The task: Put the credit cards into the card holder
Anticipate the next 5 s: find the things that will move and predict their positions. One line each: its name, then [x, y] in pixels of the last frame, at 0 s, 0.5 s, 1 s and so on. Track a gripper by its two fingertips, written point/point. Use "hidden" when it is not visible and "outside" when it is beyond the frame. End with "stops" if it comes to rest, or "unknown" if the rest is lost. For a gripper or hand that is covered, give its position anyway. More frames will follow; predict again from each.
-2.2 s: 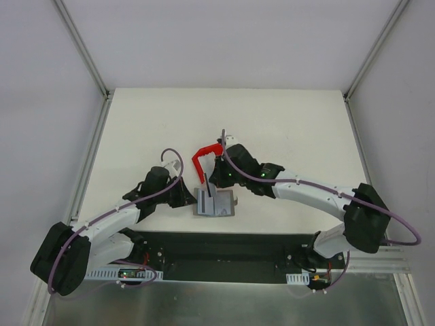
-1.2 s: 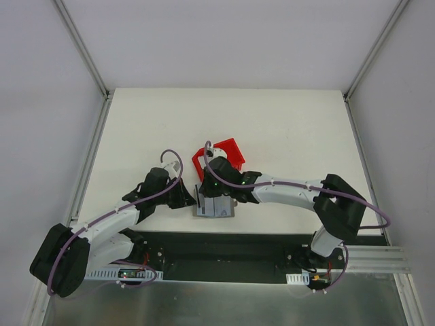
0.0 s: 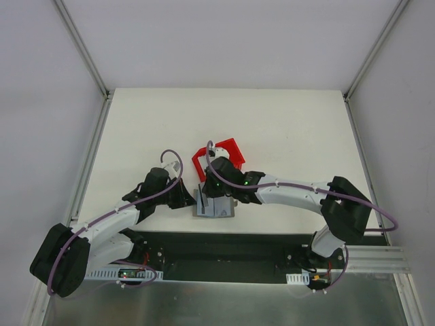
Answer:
white card with black stripe: [203, 195] [202, 197] [201, 197] [201, 196] [203, 197] [208, 195] [214, 197] [217, 204] [218, 206] stops
robot's right gripper: [203, 190]/[203, 190] [201, 192]/[201, 192] [200, 191]/[200, 191] [199, 190]/[199, 190] [202, 192]/[202, 192] [206, 189]/[206, 189] [218, 189]/[218, 189] [217, 200]/[217, 200] stops

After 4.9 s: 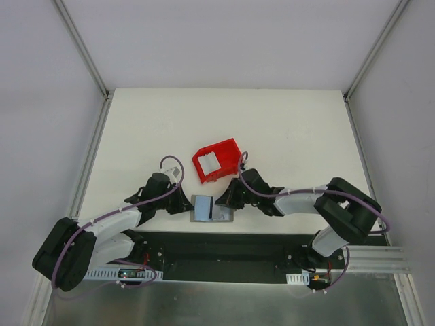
white card with black stripe: [218, 207] [218, 208] [218, 209] [218, 208] [214, 208] [213, 209] [207, 209] stops
robot's right gripper: [216, 202]/[216, 202] [218, 203]/[218, 203] [215, 204]/[215, 204] [215, 203]/[215, 203] [211, 204]/[211, 204] [213, 199]/[220, 203] [206, 204]/[210, 205] [204, 203]/[210, 204] [207, 174]/[223, 173] [208, 158]/[226, 157] [207, 162]/[224, 161]

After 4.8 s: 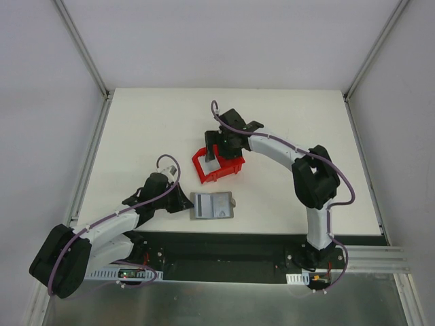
red plastic bin: [218, 160] [218, 160] [217, 161] [216, 162] [214, 163] [212, 163] [210, 164] [210, 164] [212, 163] [218, 161] [221, 160]
white card with black stripe: [216, 160] [216, 160] [216, 160] [215, 160] [217, 158] [221, 156] [224, 153] [226, 153] [231, 152] [237, 150] [232, 154]
robot's right gripper: [208, 160]/[225, 158] [205, 162]/[222, 161] [205, 160]/[217, 160] [210, 160]/[216, 161] [211, 158]/[214, 159] [216, 158]/[216, 158] [225, 148]/[225, 148] [225, 149]/[225, 149] [231, 150]/[231, 150] [240, 148]/[240, 148] [235, 142]/[235, 142]

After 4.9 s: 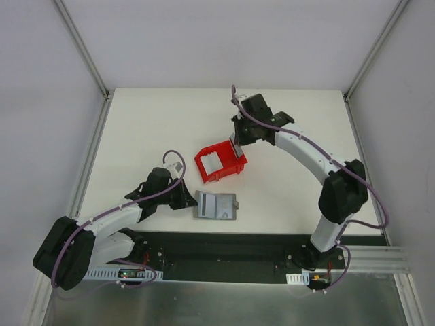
white card with black stripe: [236, 146] [216, 185] [200, 194] [201, 194] [205, 195] [211, 195] [219, 195] [220, 206] stops
robot's right gripper: [236, 142]/[236, 142] [216, 182]/[216, 182] [201, 190]/[201, 190] [201, 190]/[201, 190] [205, 192]/[205, 192] [212, 191]/[212, 191] [219, 190]/[219, 190] [220, 201]/[220, 201] [221, 204]/[221, 204] stops

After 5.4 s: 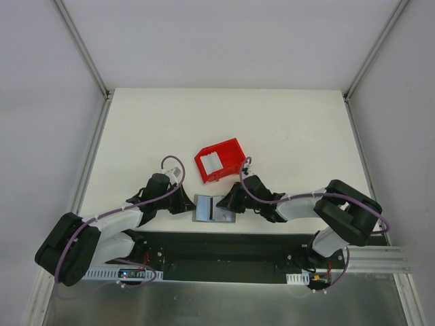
white card with black stripe: [218, 209] [216, 209] [215, 209] [209, 209] [209, 209] [207, 208] [207, 203] stops
robot's right gripper: [217, 205]/[217, 205] [213, 206]/[213, 206] [214, 202]/[221, 204] [209, 206]/[212, 207] [210, 204]/[217, 204] [211, 162]/[228, 162] [209, 160]/[226, 159] [207, 162]/[224, 161] [210, 162]/[220, 162] [213, 161]/[218, 160] [218, 157]/[218, 157]

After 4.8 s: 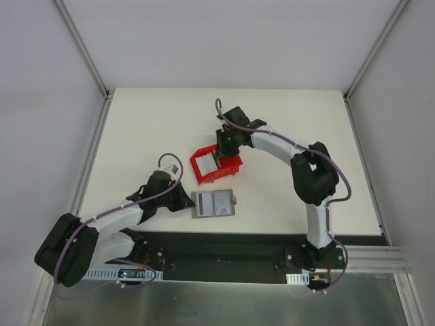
white card with black stripe: [217, 159] [223, 154] [212, 175] [202, 192] [198, 195] [200, 194] [203, 194] [209, 198] [214, 203] [218, 207] [219, 207]
robot's right gripper: [216, 159]/[217, 159] [223, 153]/[223, 153] [224, 160]/[224, 160] [202, 188]/[202, 188] [199, 194]/[199, 194] [200, 193]/[200, 193] [203, 191]/[203, 191] [211, 192]/[211, 192] [221, 202]/[221, 202] [217, 203]/[217, 203] [219, 205]/[219, 205]

